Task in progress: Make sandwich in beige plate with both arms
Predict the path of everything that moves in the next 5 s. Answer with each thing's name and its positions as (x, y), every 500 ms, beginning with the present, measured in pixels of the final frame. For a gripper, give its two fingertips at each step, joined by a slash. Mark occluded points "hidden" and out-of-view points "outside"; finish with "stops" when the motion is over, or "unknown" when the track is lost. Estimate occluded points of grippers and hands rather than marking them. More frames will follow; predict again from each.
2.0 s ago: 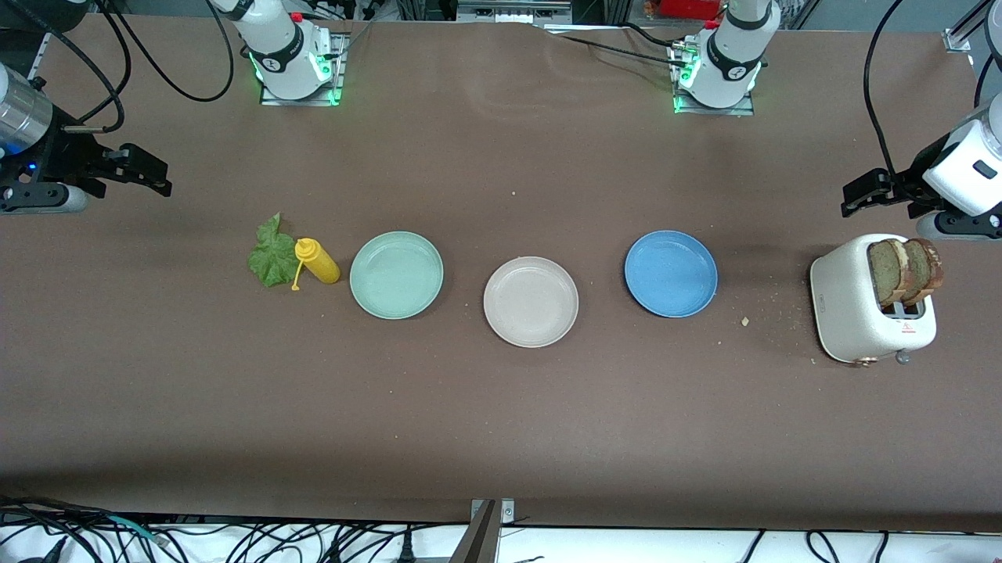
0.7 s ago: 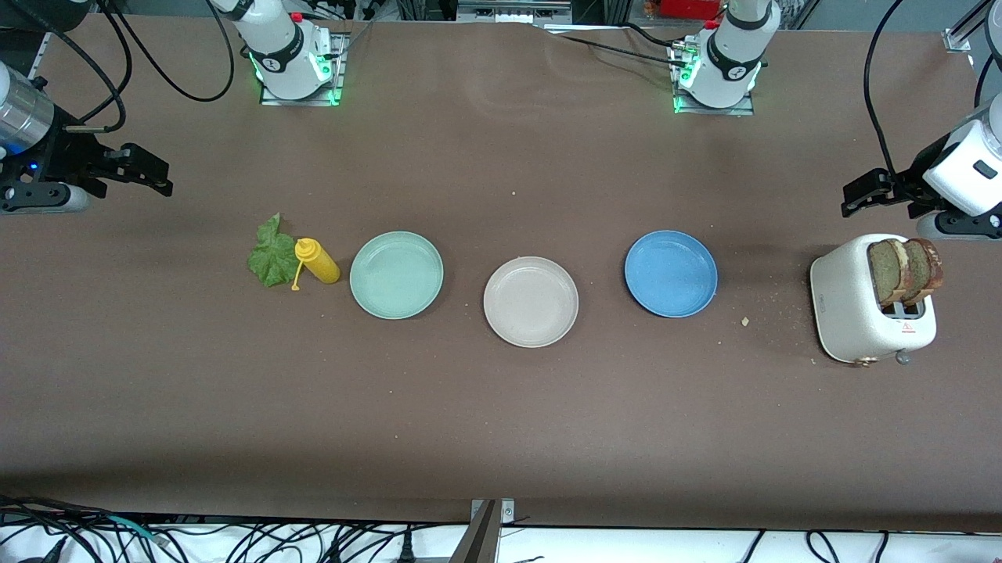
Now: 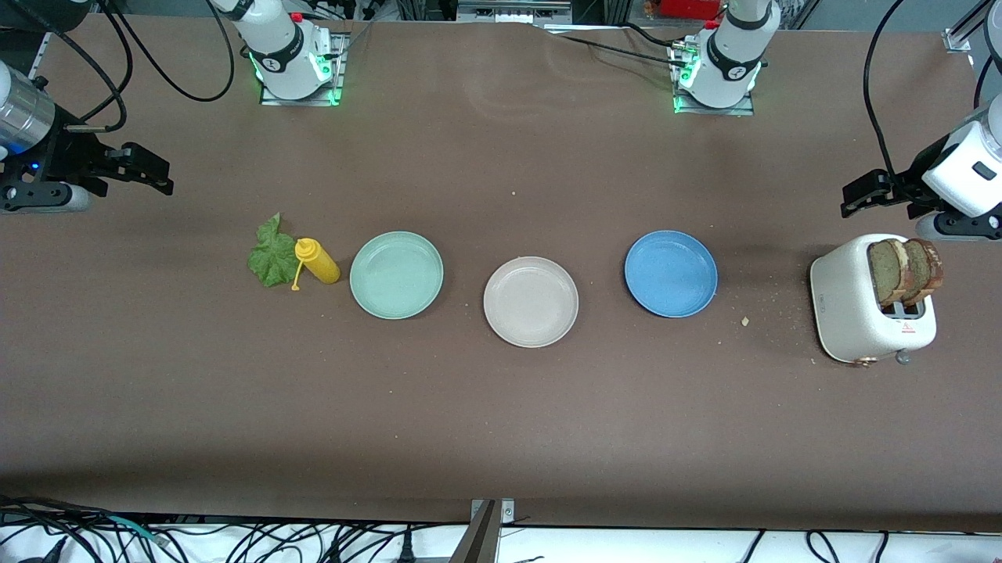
robot's right gripper: (107, 190)/(168, 189) (108, 189)/(168, 188) (110, 189)/(171, 187) (118, 188)/(178, 186) (124, 188)/(184, 186) (123, 192)/(182, 184) (124, 193)/(182, 185) (136, 213)/(184, 189) (157, 234)/(191, 199) (198, 256)/(217, 215) (224, 272)/(237, 229)

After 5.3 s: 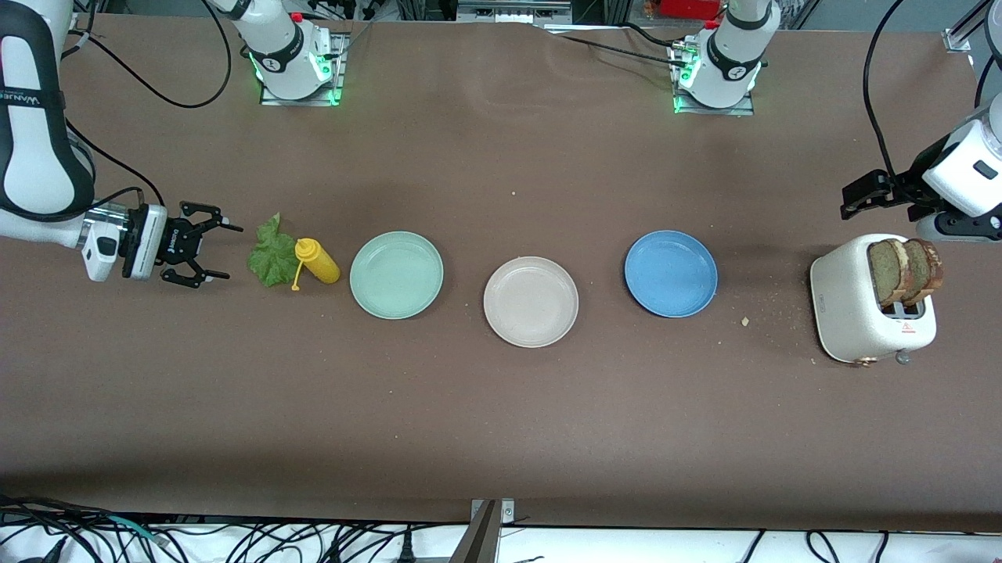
slice of brown bread: (889, 272) (889, 272) (889, 272) (889, 272) (889, 272) (907, 267) (927, 261) (824, 250) (686, 237) (592, 254) (544, 275)
yellow mustard bottle: (316, 260) (316, 260) (316, 260) (316, 260) (316, 260) (317, 260) (318, 260) (315, 259) (311, 258) (287, 261) (269, 261)
robot's left gripper: (846, 213)/(907, 215) (870, 231)/(932, 229) (878, 275)/(933, 276) (876, 288)/(930, 289) (873, 285)/(911, 286) (890, 285)/(896, 285) (937, 277)/(942, 277) (869, 244)/(874, 244) (702, 243)/(705, 244) (595, 272)/(598, 272) (558, 289)/(561, 290)
robot's right gripper: (228, 274)/(241, 231) (232, 276)/(244, 233) (249, 282)/(259, 240) (272, 282)/(280, 240) (293, 286)/(301, 245) (310, 286)/(317, 245) (317, 287)/(324, 246) (331, 276)/(334, 251) (330, 261)/(330, 252) (304, 260)/(303, 255) (280, 259)/(279, 253)

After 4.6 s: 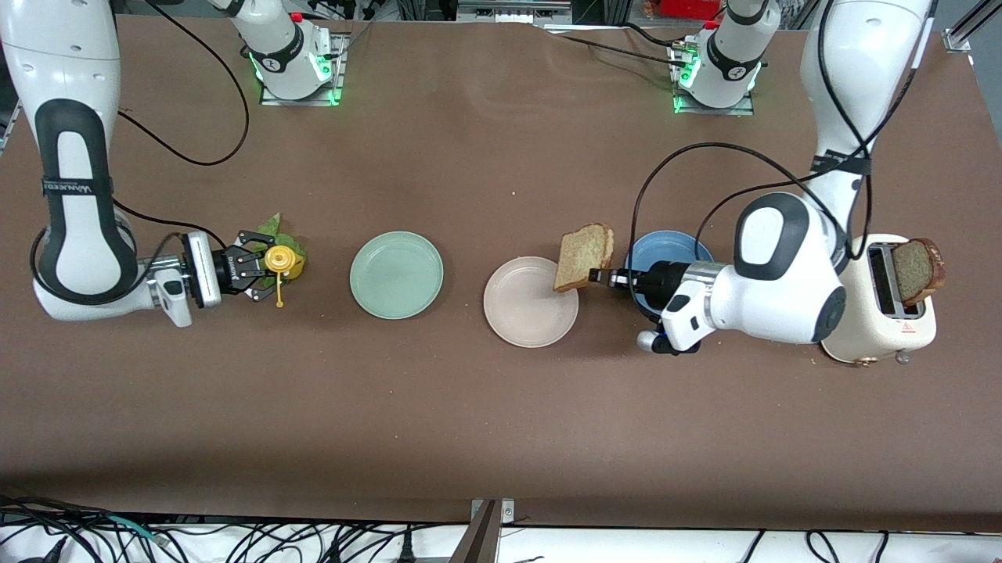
slice of brown bread: (582, 257) (540, 277) (529, 281) (520, 285) (518, 289) (524, 293) (531, 297) stops
yellow mustard bottle: (283, 261) (267, 261) (273, 252) (281, 242) (286, 238) (293, 236) (314, 232) (342, 230) (376, 229) (410, 228) (437, 231)
robot's left gripper: (590, 273)/(593, 273) (551, 291)/(554, 291) (533, 302)/(535, 302) (522, 300)/(525, 300) (520, 302)/(531, 300) (530, 313)/(560, 308) (568, 325)/(601, 321) (631, 330)/(670, 328) (716, 325)/(762, 323) (746, 308)/(797, 310) (790, 288)/(846, 290)
robot's right gripper: (300, 260)/(299, 255) (280, 259)/(279, 253) (282, 246)/(282, 241) (287, 236)/(287, 230) (291, 235)/(291, 229) (291, 235)/(291, 229) (303, 232)/(303, 226) (354, 215)/(354, 209) (406, 217)/(407, 211) (412, 237)/(413, 232) (425, 242)/(426, 237)

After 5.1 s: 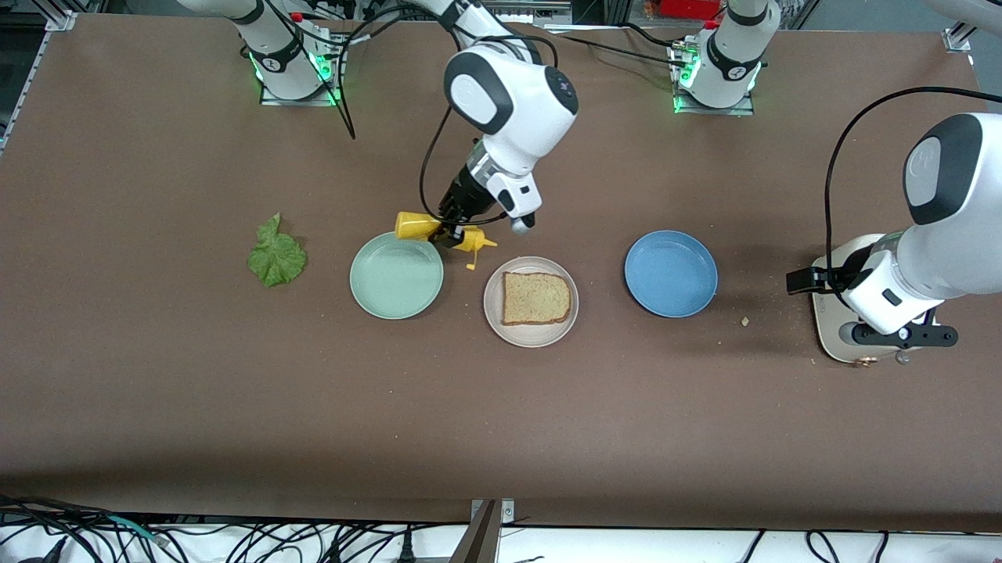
yellow mustard bottle: (441, 231) (446, 239) (445, 244) (412, 239) (379, 253) (316, 258) (297, 257) (300, 259) (309, 262) stops
robot's left gripper: (792, 287)/(848, 288) (804, 284)/(861, 285) (817, 284)/(874, 283) stops
robot's right gripper: (431, 243)/(432, 239) (455, 245)/(455, 242) (433, 256)/(434, 251) (421, 248)/(423, 243) (373, 259)/(375, 253) (328, 255)/(328, 249) (312, 253)/(310, 247) (316, 255)/(315, 250) (327, 259)/(326, 255) (331, 265)/(327, 251) (313, 282)/(303, 246)

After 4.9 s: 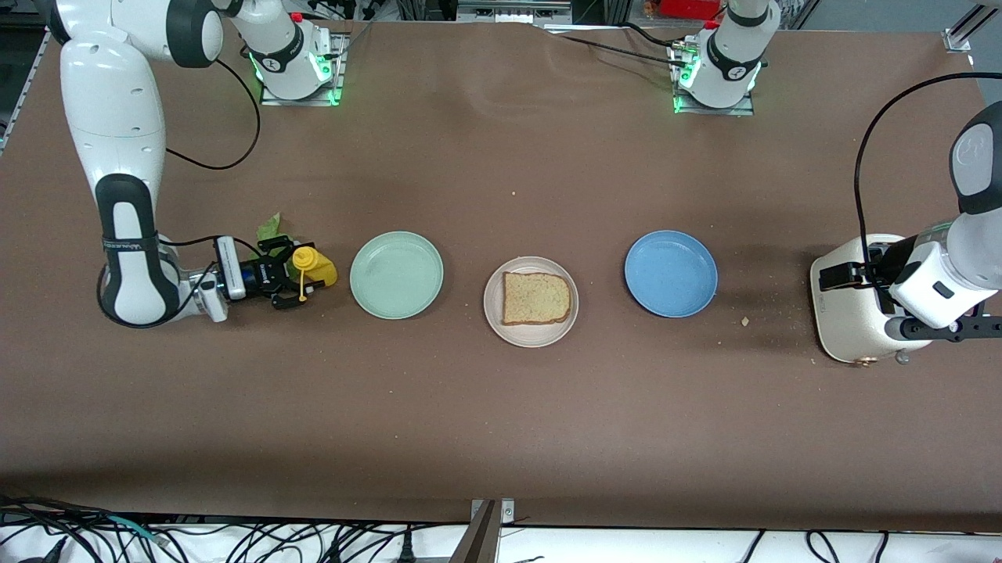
green lettuce leaf: (276, 255) (276, 255) (276, 255) (276, 255) (276, 255) (276, 255) (276, 255) (271, 255) (266, 255) (253, 254) (304, 247)
robot's right gripper: (324, 279)/(315, 245) (276, 284)/(265, 243) (225, 277)/(224, 235) (206, 285)/(223, 249) (217, 260)/(246, 235) (226, 256)/(256, 234) (252, 258)/(284, 239) (258, 258)/(277, 247) (265, 257)/(271, 254) (250, 264)/(254, 262) (293, 250)/(298, 248)

